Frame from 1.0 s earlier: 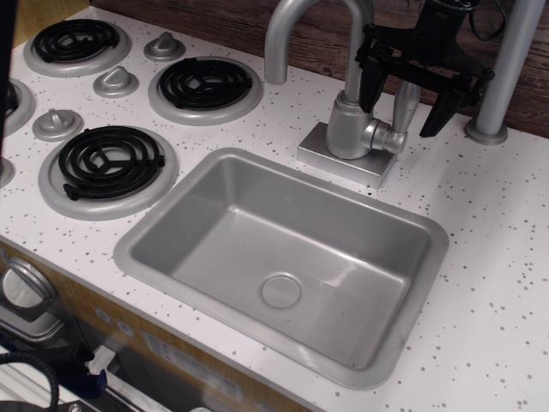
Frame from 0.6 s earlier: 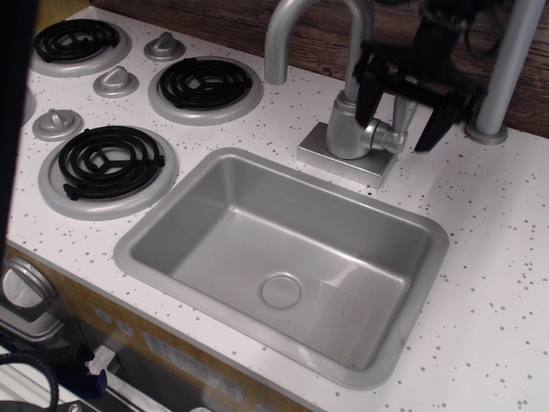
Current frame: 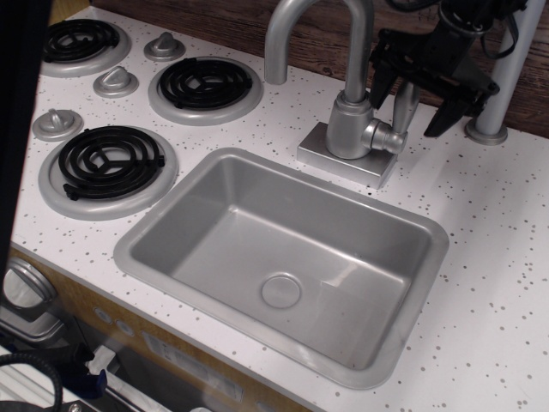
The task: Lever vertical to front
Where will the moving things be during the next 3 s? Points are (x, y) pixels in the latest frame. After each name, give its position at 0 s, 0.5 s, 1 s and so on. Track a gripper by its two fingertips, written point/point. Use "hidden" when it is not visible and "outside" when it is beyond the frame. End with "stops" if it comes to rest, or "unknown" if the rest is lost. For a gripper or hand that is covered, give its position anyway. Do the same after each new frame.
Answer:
silver faucet lever: (402, 114) (402, 114) (402, 114) (396, 127) (388, 146) (385, 160) (384, 162)
black robot gripper: (374, 107)/(430, 136) (386, 95)/(428, 118) (393, 96)/(419, 108) (382, 114)/(411, 126) (368, 154)/(397, 164) (362, 182)/(389, 193) (360, 184)/(387, 196)

